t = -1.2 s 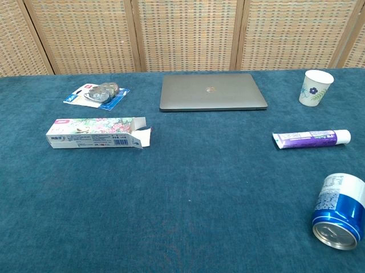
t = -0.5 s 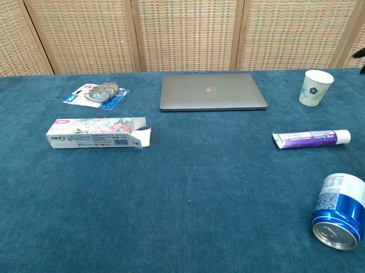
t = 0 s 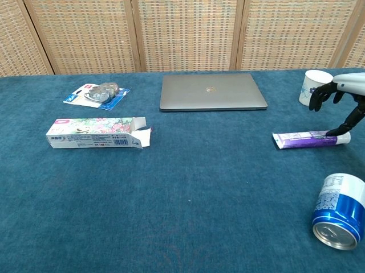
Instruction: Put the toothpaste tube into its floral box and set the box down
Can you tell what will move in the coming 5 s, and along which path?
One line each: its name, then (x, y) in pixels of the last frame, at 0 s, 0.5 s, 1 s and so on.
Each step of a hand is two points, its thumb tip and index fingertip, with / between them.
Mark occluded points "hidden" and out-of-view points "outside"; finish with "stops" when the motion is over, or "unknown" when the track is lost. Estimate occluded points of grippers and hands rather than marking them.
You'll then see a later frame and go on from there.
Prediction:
purple toothpaste tube: (311, 139) (311, 139) (314, 138) (319, 125) (333, 116) (337, 110) (336, 75) (322, 18) (294, 1) (292, 13) (287, 12)
floral toothpaste box: (98, 133) (98, 133) (98, 133) (98, 133) (98, 133) (98, 130) (116, 108) (165, 76) (209, 68) (221, 63) (240, 53)
left robot hand: outside outside outside outside (49, 129)/(81, 76) (93, 142)/(117, 105) (119, 117)/(129, 89) (165, 87)/(171, 52) (208, 79)/(215, 42) (218, 75)/(225, 37) (237, 66)/(239, 26)
right robot hand: (326, 135)/(311, 109) (323, 143)/(309, 122) (324, 142)/(324, 130) (333, 129)/(334, 117) (353, 119)/(353, 105) (359, 111)/(359, 97) (359, 104)/(358, 89) outside outside (315, 5)/(305, 0) outside

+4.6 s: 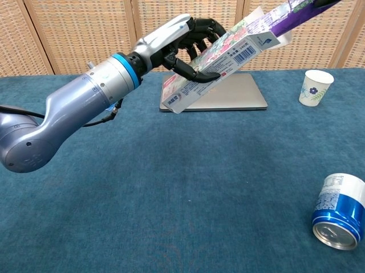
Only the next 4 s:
purple toothpaste tube: (292, 15) (285, 11) hidden hidden hidden hidden hidden hidden hidden
floral toothpaste box: (222, 63) (244, 50) (234, 34) (233, 32) (211, 48) (154, 91) (121, 130) (120, 140) (120, 140)
left robot hand: (220, 75)/(226, 36) (241, 64)/(242, 24) (244, 34)/(229, 6) (242, 27)/(227, 6) (211, 56)/(212, 20) (152, 103)/(166, 71) (111, 121)/(135, 84) outside outside

